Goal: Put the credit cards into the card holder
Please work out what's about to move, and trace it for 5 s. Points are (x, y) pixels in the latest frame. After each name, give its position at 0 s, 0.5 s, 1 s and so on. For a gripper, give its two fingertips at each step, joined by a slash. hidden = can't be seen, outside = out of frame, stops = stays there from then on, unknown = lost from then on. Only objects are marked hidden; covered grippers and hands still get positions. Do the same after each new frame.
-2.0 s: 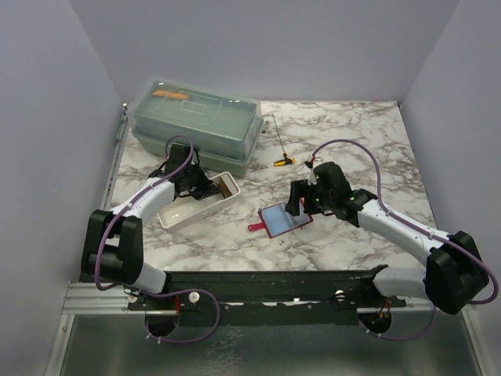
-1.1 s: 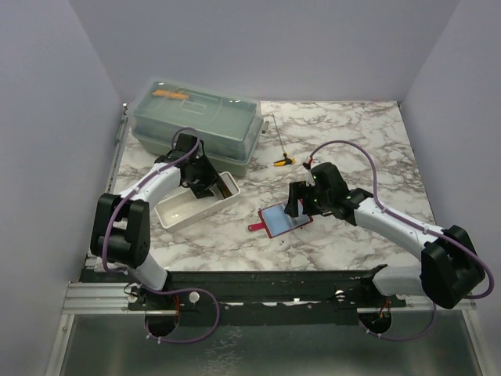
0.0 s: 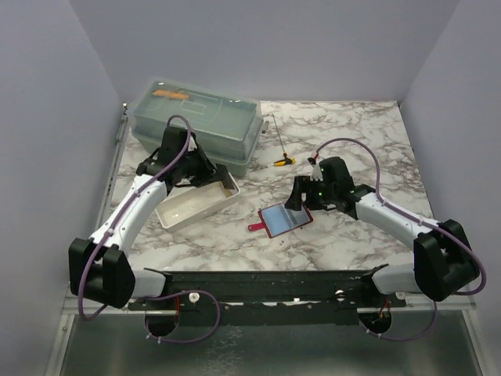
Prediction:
red card holder: (285, 219) (285, 218) (286, 218) (286, 218) (286, 218) (286, 218) (289, 214) (291, 211) stops
black credit card: (223, 176) (276, 217) (282, 222) (283, 222) (284, 221) (282, 215) (285, 212) (289, 208) (294, 207) (298, 210) (301, 211)
robot's left gripper: (224, 177)/(224, 177) (274, 218)/(274, 218) (279, 222)/(279, 222) (281, 223)/(281, 223) (281, 220)/(281, 220) (279, 215)/(279, 215) (283, 213)/(283, 213) (291, 209)/(291, 209) (291, 213)/(296, 210) (284, 215)/(290, 211) (294, 213)/(300, 211)
robot's right gripper: (286, 205)/(302, 204) (297, 211)/(300, 212) (298, 212)/(301, 213) (298, 213)/(301, 213) (298, 213)/(301, 213) (298, 213)/(301, 213) (301, 211)/(305, 212) (303, 208)/(308, 210) (306, 194)/(317, 197) (303, 198)/(309, 199) (299, 201)/(303, 202)

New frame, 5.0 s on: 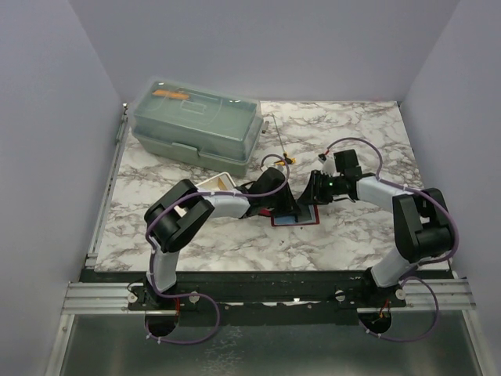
robot's left gripper: (294, 213)/(300, 211) (287, 209)/(292, 207) (294, 210)/(297, 209) (273, 204)/(293, 197) (217, 189)/(236, 175) (220, 193)/(237, 181) (222, 191)/(235, 181) (226, 187)/(233, 182) (227, 184)/(230, 181) (225, 183)/(234, 176) (226, 184)/(234, 177)
robot's right gripper: (299, 201)/(303, 202) (307, 197)/(317, 200) (303, 200)/(310, 203) (306, 198)/(318, 201) (305, 200)/(316, 202) (305, 202)/(316, 203) stops

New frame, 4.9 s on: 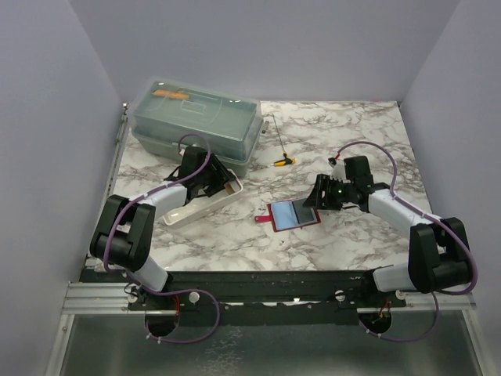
gold credit card: (228, 186) (228, 186) (228, 186) (229, 186) (230, 186) (231, 185) (230, 184) (230, 178) (247, 204) (258, 222) (258, 222)
robot's left gripper: (225, 186)/(235, 177) (227, 181)/(233, 176) (224, 183)/(236, 173) (229, 182)/(235, 176) (230, 181)/(233, 177) (231, 179)/(231, 179) (226, 180)/(226, 180) (225, 175)/(225, 175) (237, 179)/(237, 179) (240, 188)/(242, 185) (246, 225)/(250, 223)
robot's right gripper: (304, 204)/(315, 206) (304, 204)/(315, 206) (304, 204)/(315, 206) (304, 204)/(315, 206) (304, 204)/(315, 206) (304, 205)/(315, 207) (304, 205)/(315, 207) (302, 206)/(313, 207) (269, 194)/(275, 196) (264, 188)/(270, 193) (271, 211)/(279, 212)

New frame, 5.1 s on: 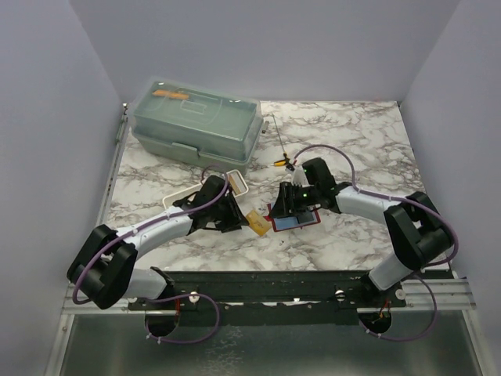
red card holder: (294, 215) (294, 215) (294, 215) (294, 215) (294, 215) (295, 215) (298, 214) (300, 212) stops
black credit card: (304, 211) (304, 211) (304, 211) (304, 211) (304, 211) (306, 211) (308, 210) (311, 209) stops
gold credit card: (258, 222) (257, 222) (256, 223) (257, 222) (259, 217) (264, 212) (266, 210) (269, 209) (271, 208) (274, 193) (277, 185)
robot's left gripper: (242, 227)/(249, 223) (240, 223)/(252, 215) (240, 220)/(255, 213) (246, 215)/(260, 208) (252, 213)/(262, 207) (259, 209)/(266, 204) (264, 208)/(269, 205) (269, 207)/(269, 207) (268, 207)/(268, 207) (271, 189)/(271, 189) (272, 184)/(272, 184)
robot's right gripper: (269, 216)/(276, 216) (267, 225)/(268, 225) (268, 224)/(269, 224) (267, 224)/(268, 224) (266, 224)/(267, 224) (266, 224)/(267, 224) (266, 224)/(267, 224) (270, 225)/(271, 225) (291, 201)/(300, 202) (285, 194)/(290, 197) (286, 189)/(287, 191)

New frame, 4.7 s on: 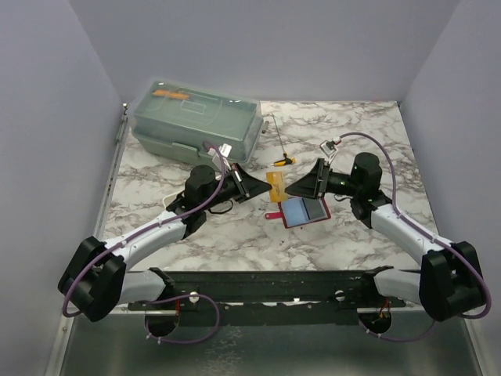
gold credit card: (276, 186) (277, 184) (281, 183) (294, 191) (307, 200) (317, 206) (313, 207) (308, 208) (305, 209) (301, 210) (299, 208)
robot's left gripper: (271, 186)/(271, 186) (273, 183)/(273, 183) (273, 182)/(273, 182) (277, 184)/(277, 184) (289, 197)/(297, 194) (292, 213)/(293, 213) (285, 209)/(287, 208) (277, 210)/(284, 209) (268, 212)/(279, 210) (268, 211)/(276, 210) (269, 212)/(274, 211)
robot's right gripper: (286, 189)/(288, 191) (286, 189)/(287, 190) (287, 188)/(289, 190) (288, 187)/(288, 187) (323, 190)/(323, 190) (318, 209)/(318, 209) (312, 212)/(312, 212) (309, 212)/(309, 212) (308, 211)/(308, 211) (305, 213)/(305, 213) (304, 211)/(304, 211)

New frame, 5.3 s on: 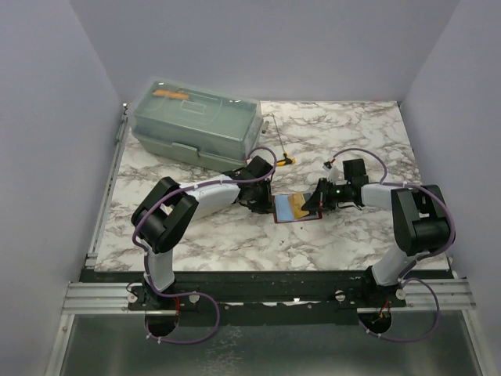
gold credit card: (298, 205) (298, 205) (298, 205) (297, 205) (288, 207) (290, 206) (291, 205) (290, 205) (291, 205) (299, 204) (315, 203)
robot's left gripper: (269, 212)/(273, 211) (269, 212)/(273, 211) (269, 212)/(273, 211) (270, 212)/(274, 212) (272, 212)/(276, 212) (271, 212)/(279, 211) (279, 209)/(289, 206) (281, 206)/(291, 203) (281, 208)/(291, 205) (289, 204)/(293, 203) (313, 200)/(323, 197)
robot's right gripper: (303, 208)/(303, 208) (303, 206)/(303, 206) (299, 206)/(303, 208) (301, 202)/(307, 205) (290, 207)/(297, 208) (296, 206)/(298, 206) (298, 207)/(298, 207) (298, 207)/(298, 207) (298, 207)/(298, 207) (298, 207)/(299, 207) (328, 159)/(344, 163)

